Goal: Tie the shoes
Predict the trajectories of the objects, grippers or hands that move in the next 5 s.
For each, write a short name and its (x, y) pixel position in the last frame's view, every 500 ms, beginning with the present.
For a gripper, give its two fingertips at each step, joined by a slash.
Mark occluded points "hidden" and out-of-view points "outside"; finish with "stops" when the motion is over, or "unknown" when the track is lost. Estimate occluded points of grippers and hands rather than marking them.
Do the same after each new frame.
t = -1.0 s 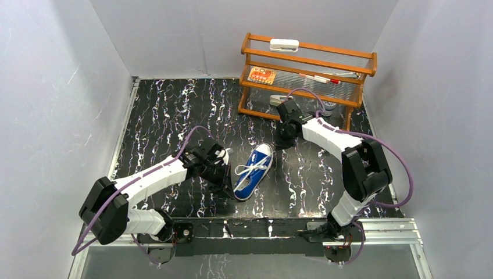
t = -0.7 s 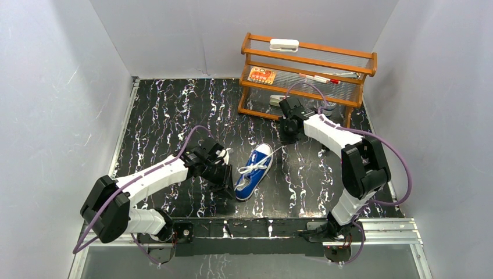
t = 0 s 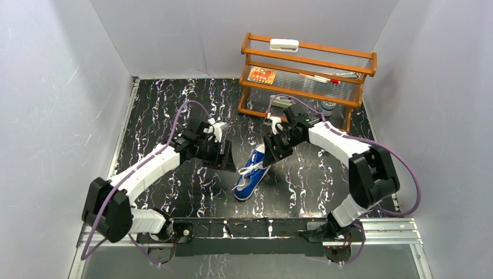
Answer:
robot's left gripper: (223, 169)/(236, 170) (230, 162)/(233, 173) (240, 166)/(242, 177) (243, 169)/(244, 173) (242, 172)/(242, 173) (237, 171)/(237, 171) (231, 172)/(232, 172) (226, 175)/(226, 175) (217, 177)/(230, 180) (188, 107)/(214, 105) (149, 77)/(180, 75)
robot's right gripper: (263, 165)/(271, 162) (265, 164)/(273, 160) (266, 163)/(274, 160) (261, 166)/(269, 163) (259, 168)/(262, 166) (264, 175)/(264, 175) (267, 167)/(267, 167) (272, 165)/(272, 165) (269, 165)/(281, 163) (289, 114)/(312, 110) (321, 89)/(350, 86)

